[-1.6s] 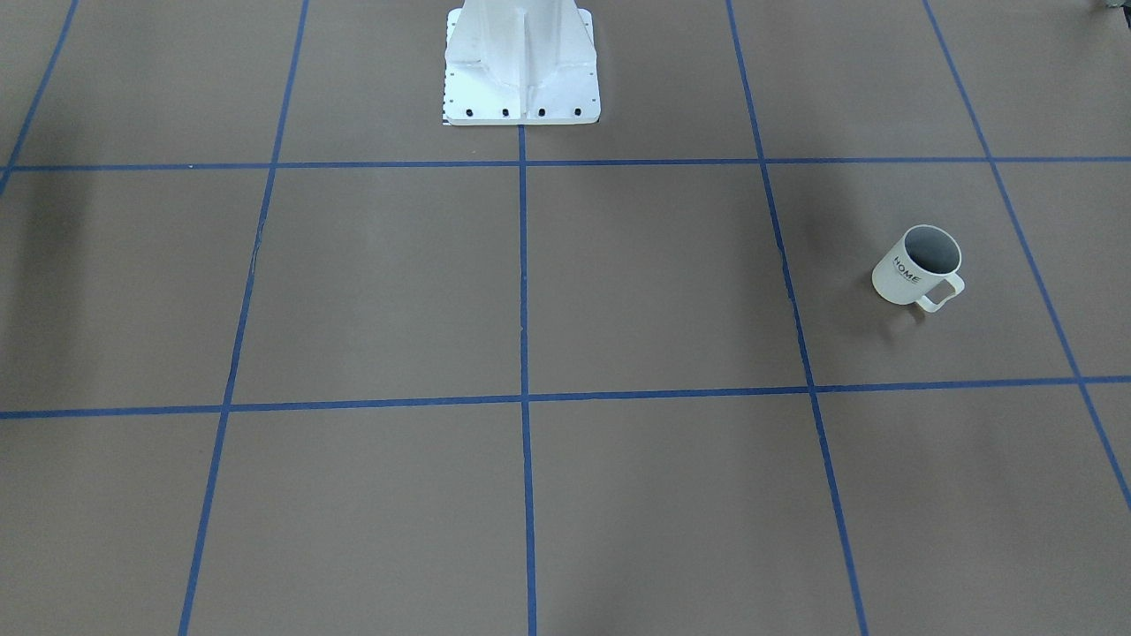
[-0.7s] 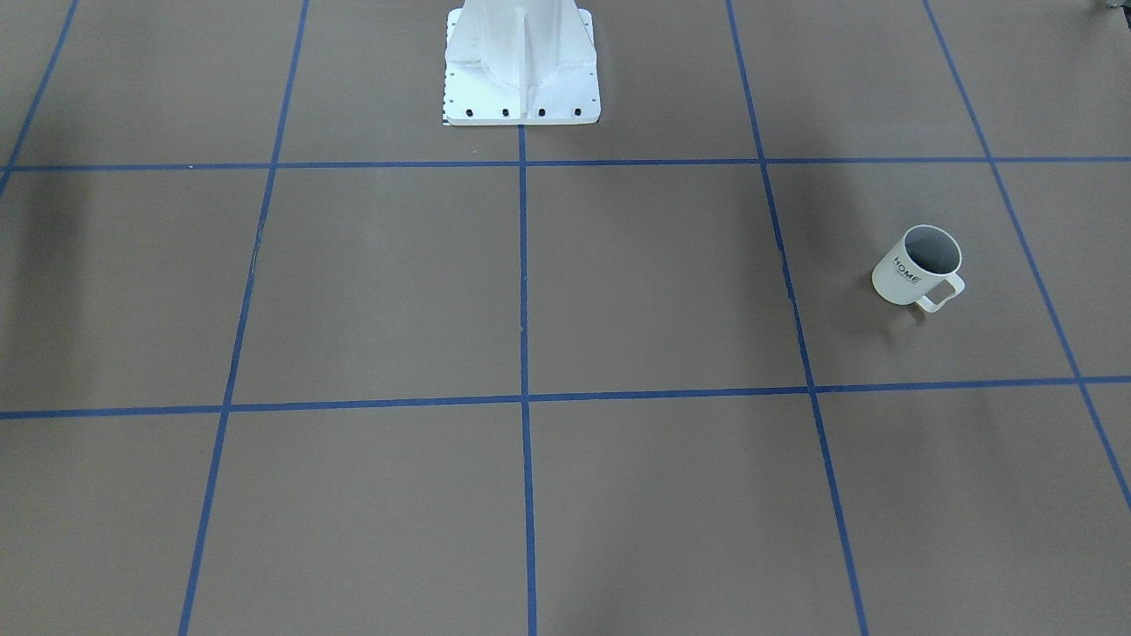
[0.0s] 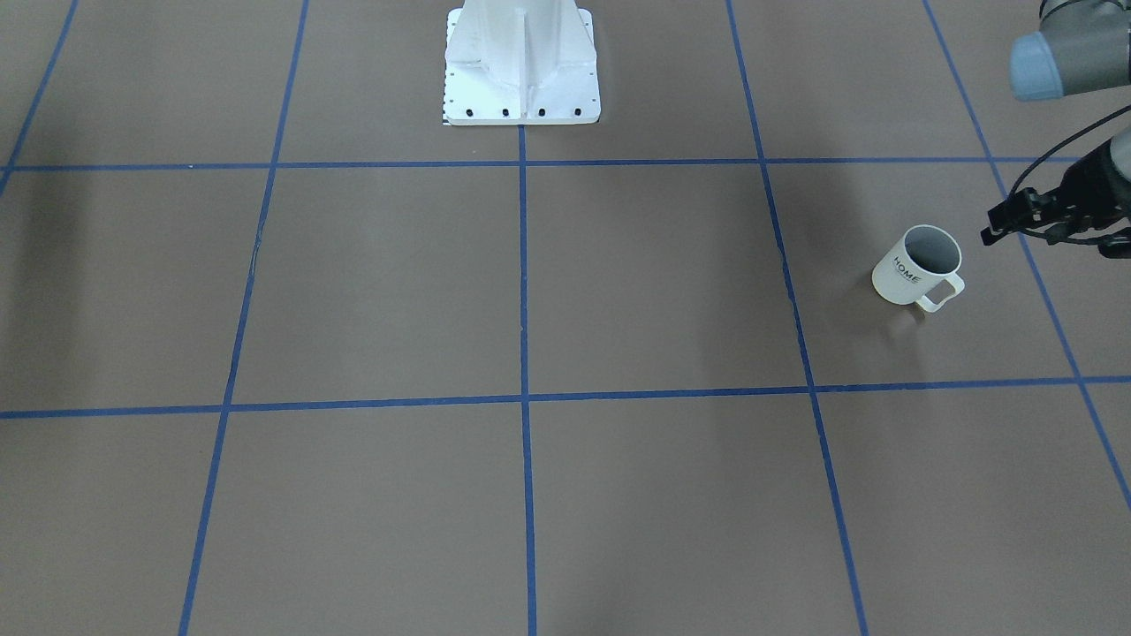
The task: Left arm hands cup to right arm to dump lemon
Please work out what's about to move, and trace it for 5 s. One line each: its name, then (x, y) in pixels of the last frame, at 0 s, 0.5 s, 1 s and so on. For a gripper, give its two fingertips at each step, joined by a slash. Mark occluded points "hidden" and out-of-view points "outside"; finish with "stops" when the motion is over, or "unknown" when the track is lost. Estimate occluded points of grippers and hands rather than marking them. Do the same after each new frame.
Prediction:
white mug: (917, 267) (917, 267) (917, 267) (909, 269) (888, 272) (798, 284) (708, 295) (644, 304) (590, 311) (543, 310) (517, 287)
yellow-green lemon: hidden hidden hidden hidden hidden hidden (679, 299) (642, 306) (589, 316) (542, 317) (515, 291)
robot's left gripper: (1048, 240)/(989, 240) (999, 229)/(944, 229) (992, 247)/(937, 248) (970, 256)/(927, 257) (931, 263)/(928, 263) (866, 281)/(864, 281) (746, 280)/(744, 280) (648, 293)/(646, 294) (611, 310)/(609, 311) (569, 291)/(567, 292) (544, 267)/(541, 268)
robot's right gripper: outside outside outside outside outside (9, 299)/outside (199, 324)/(136, 352) (422, 290)/(358, 321) (536, 235)/(472, 261) stops

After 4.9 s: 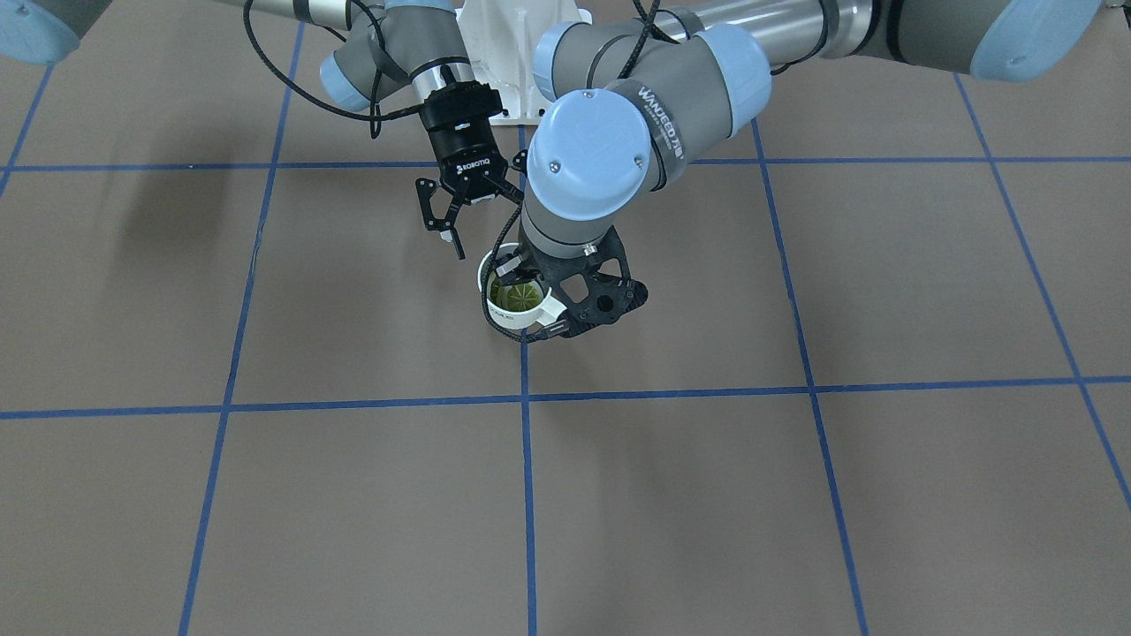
white mug: (518, 290) (510, 274) (503, 259) (504, 251) (501, 246) (491, 245) (480, 243) (332, 254) (125, 271) hidden hidden
yellow-green lemon: (516, 293) (509, 278) (501, 263) (502, 254) (499, 250) (489, 247) (478, 245) hidden hidden hidden hidden
robot's left gripper: (547, 270)/(544, 271) (532, 251)/(530, 252) (530, 241)/(528, 242) (537, 233)/(535, 234) (532, 225)/(529, 226) (530, 223)/(526, 224) (562, 199)/(497, 217) (591, 203)/(515, 224) (611, 222)/(537, 245) (616, 227)/(544, 251) (624, 233)/(553, 258)
robot's right gripper: (541, 241)/(471, 262) (541, 244)/(471, 264) (541, 244)/(471, 265) (541, 244)/(471, 265) (541, 245)/(471, 265) (540, 247)/(475, 267) (534, 248)/(473, 267) (410, 274)/(349, 296) (148, 294)/(95, 316) outside outside

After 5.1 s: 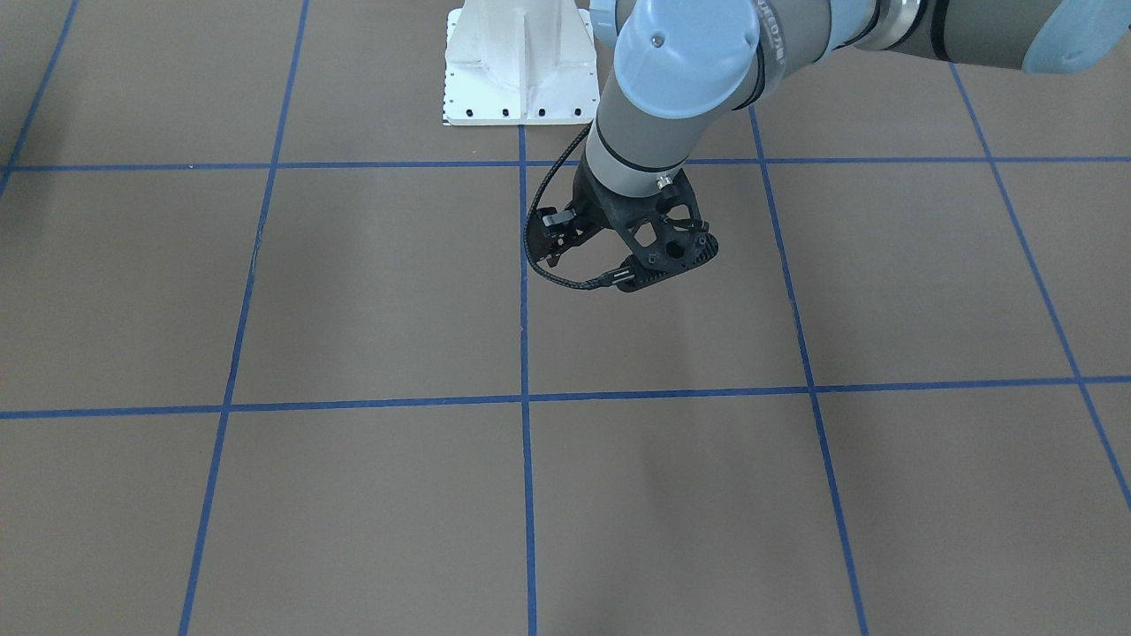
robot's left gripper: (624, 233)/(554, 258) (625, 233)/(554, 258) (625, 233)/(554, 258) (626, 234)/(554, 258) (626, 235)/(554, 259) (635, 242)/(562, 267) (645, 235)/(569, 259) (654, 239)/(576, 262) (699, 261)/(621, 280) (734, 283)/(656, 297) (723, 284)/(645, 299)
robot's right gripper: outside outside outside outside outside outside outside outside outside outside (175, 408)/(139, 416)

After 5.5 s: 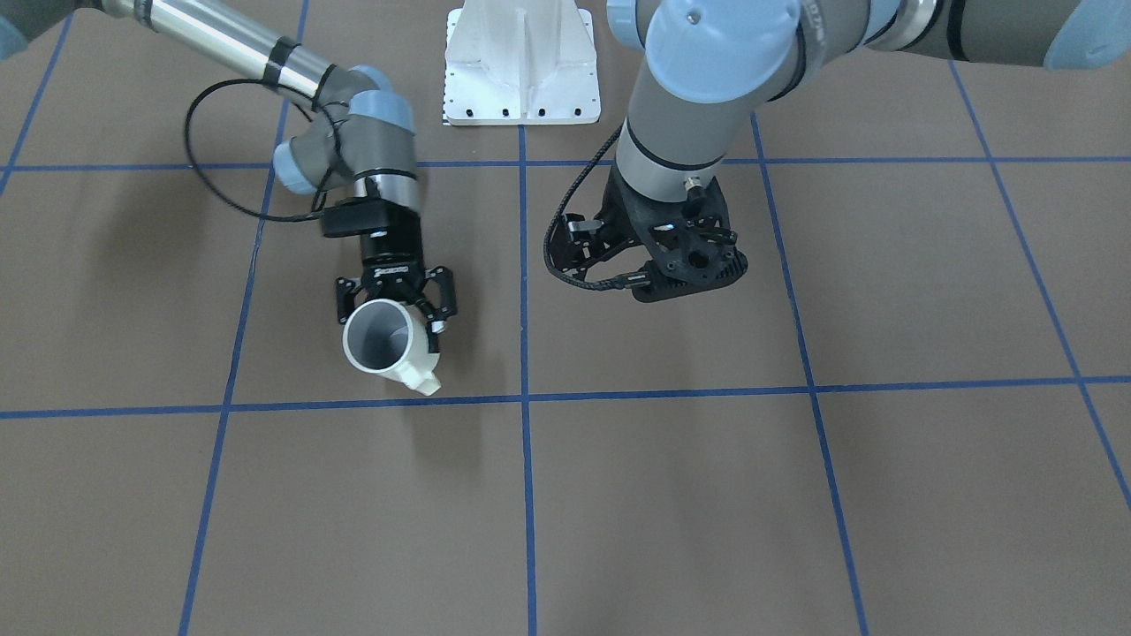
white mug: (389, 343) (437, 315) (485, 288) (508, 273) (510, 269) (509, 267) (504, 267) (562, 268) (701, 271) (839, 275) (900, 266)
robot's left gripper: (657, 261)/(580, 276) (597, 234)/(522, 247) (575, 226)/(511, 237) (568, 230)/(517, 239) (564, 234)/(522, 242) (543, 239)/(540, 240) (539, 237)/(537, 237) (568, 238)/(566, 239) (729, 244)/(727, 244) (891, 259)/(889, 258) (962, 257)/(960, 256)
robot's right gripper: (433, 362)/(373, 367) (534, 307)/(470, 308) (546, 291)/(482, 293) (549, 285)/(484, 286) (550, 280)/(486, 281) (552, 277)/(487, 279) (556, 265)/(486, 267) (541, 279)/(473, 284) (449, 318)/(377, 329) (244, 348)/(163, 368) (35, 318)/outside

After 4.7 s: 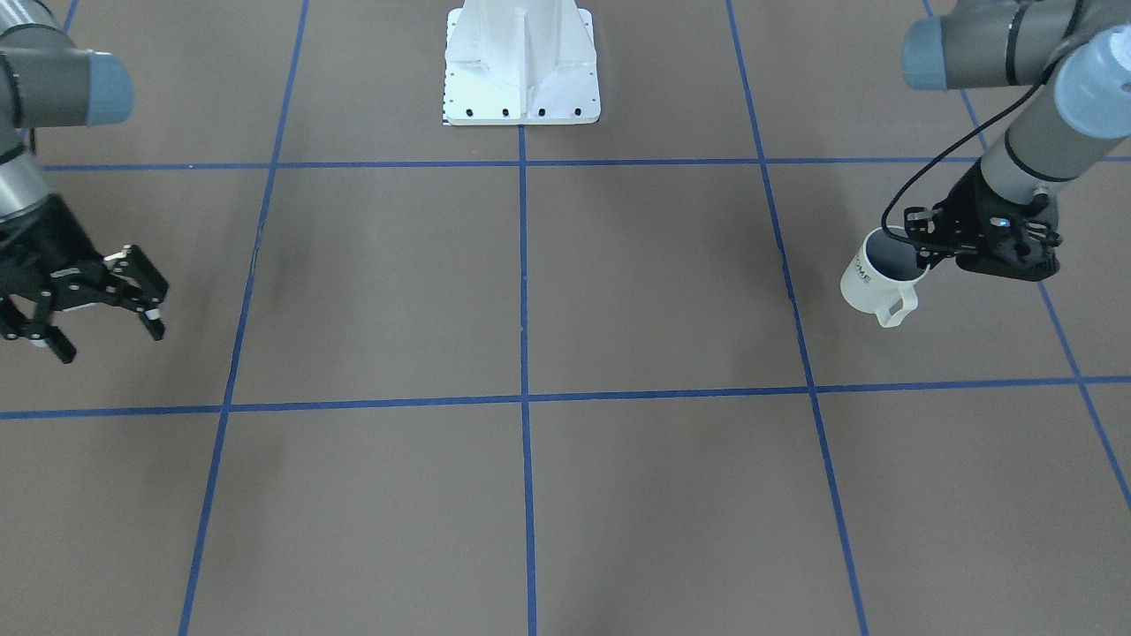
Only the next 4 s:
white mug: (882, 276) (908, 262) (931, 249) stops
robot's left gripper: (923, 263)/(921, 263) (969, 250)/(967, 250) (974, 241)/(971, 241) (1020, 241)/(969, 232) outside/(1102, 235) outside stops
robot's right gripper: (165, 342)/(83, 363) (11, 309)/outside outside outside outside outside stops

